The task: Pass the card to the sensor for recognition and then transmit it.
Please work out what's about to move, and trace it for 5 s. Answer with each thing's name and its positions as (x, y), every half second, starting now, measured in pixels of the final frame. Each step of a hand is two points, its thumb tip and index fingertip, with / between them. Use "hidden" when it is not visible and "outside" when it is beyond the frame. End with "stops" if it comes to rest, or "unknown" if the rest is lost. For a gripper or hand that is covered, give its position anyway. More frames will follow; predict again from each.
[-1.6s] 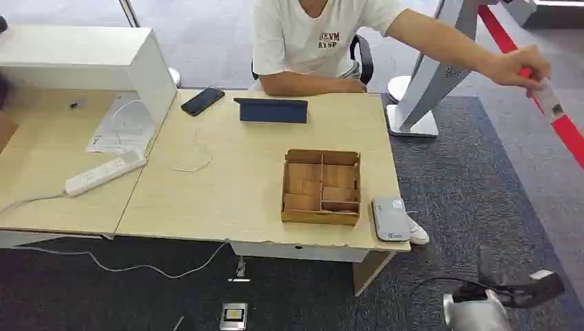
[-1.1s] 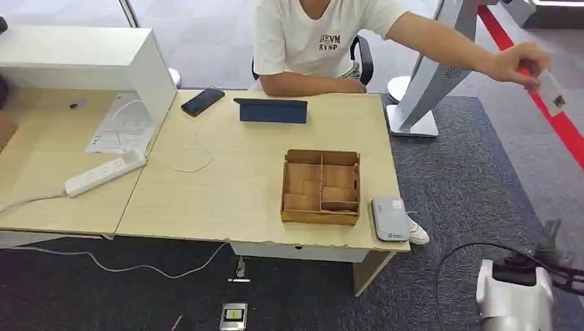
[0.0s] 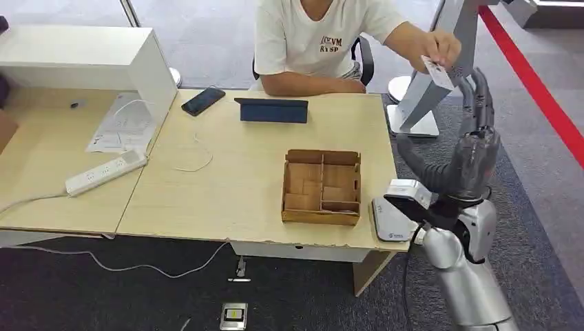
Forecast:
white ID card: (437, 73) (408, 89) (379, 105) (387, 110) (405, 112) (409, 124) (405, 143) (401, 163) (400, 178) (401, 193) (399, 201)
right robot hand: (401, 137)/(458, 79) (389, 131)/(428, 66) (377, 124)/(398, 54) (386, 116)/(398, 68) (400, 108)/(406, 89) (402, 117)/(406, 109) (397, 137)/(401, 129) (392, 158)/(395, 148) (392, 174)/(396, 164) (395, 189)/(398, 180) (393, 198)/(397, 188)
human hand on the right: (433, 62)/(444, 67) (404, 76)/(414, 79) (375, 90)/(385, 92) (362, 98)/(363, 100) (352, 104)/(344, 108) (347, 111)/(339, 117) (346, 118)/(342, 126) (344, 126)/(345, 135) stops

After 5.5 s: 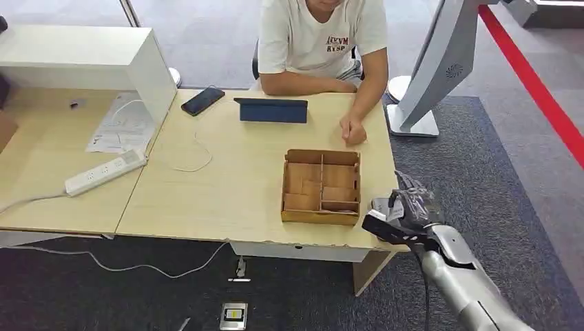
white ID card: (395, 208) (400, 189) (404, 170) (393, 128) (376, 124) (361, 126) hidden hidden (358, 127) stops
right robot hand: (391, 205)/(394, 194) (393, 186)/(397, 175) (396, 167)/(400, 156) (386, 125)/(388, 114) (372, 124)/(373, 112) (352, 144)/(352, 104) (328, 154)/(335, 99) (319, 176)/(335, 120) (326, 214)/(339, 165) (318, 227)/(322, 183) (317, 226)/(319, 174)
human hand on the right: (343, 126)/(345, 137) (344, 126)/(347, 137) (346, 125)/(348, 137) (368, 116)/(376, 121) (366, 123)/(371, 127) (359, 121)/(363, 129) (359, 125)/(364, 134) (360, 134)/(366, 141) (360, 139)/(367, 144) stops

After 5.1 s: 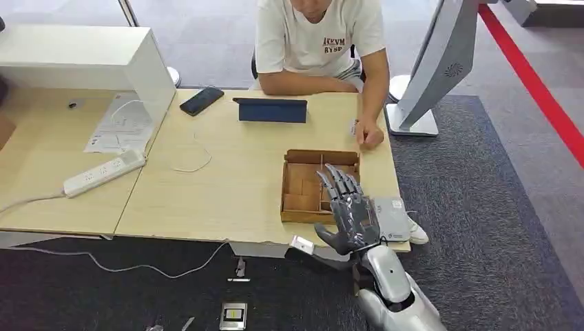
tan printed card: (339, 211) (339, 211) (339, 211) (339, 211) (339, 211) (339, 211) (339, 211) (339, 211) (339, 211) (337, 208) (339, 184)
right robot hand: (317, 226)/(318, 172) (327, 230)/(327, 178) (338, 225)/(339, 174) (343, 223)/(345, 172) (344, 225)/(346, 176) (345, 227)/(347, 180) (345, 225)/(346, 187) (344, 220)/(343, 195) (342, 215)/(340, 203) (339, 211)/(333, 210) (346, 184)/(339, 178)

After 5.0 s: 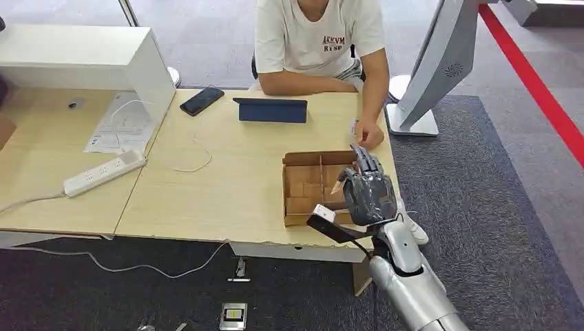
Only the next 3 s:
tan printed card: (339, 184) (351, 137) (352, 80) (380, 75) (395, 88) (358, 121) (351, 124)
right robot hand: (346, 184)/(339, 178) (365, 135)/(355, 132) (364, 75)/(354, 70) (386, 76)/(381, 67) (406, 89)/(410, 65) (408, 104)/(430, 41) (388, 116)/(411, 52)
left robot hand: (185, 325)/(151, 321) (186, 325)/(151, 321) (189, 327)/(157, 315) (190, 330)/(162, 314) (192, 330)/(166, 314) (190, 330)/(163, 314) (185, 330)/(157, 314)
human hand on the right: (358, 138)/(364, 143) (352, 89)/(362, 116) (333, 84)/(351, 112) (360, 80)/(371, 92) (381, 92)/(391, 95) (357, 116)/(364, 121) (358, 117)/(366, 121)
human hand on the left: (348, 84)/(358, 91) (348, 84)/(358, 91) (348, 84)/(358, 91) (349, 85)/(359, 91) (349, 85)/(360, 91) (343, 86)/(351, 92) (316, 90)/(318, 97)

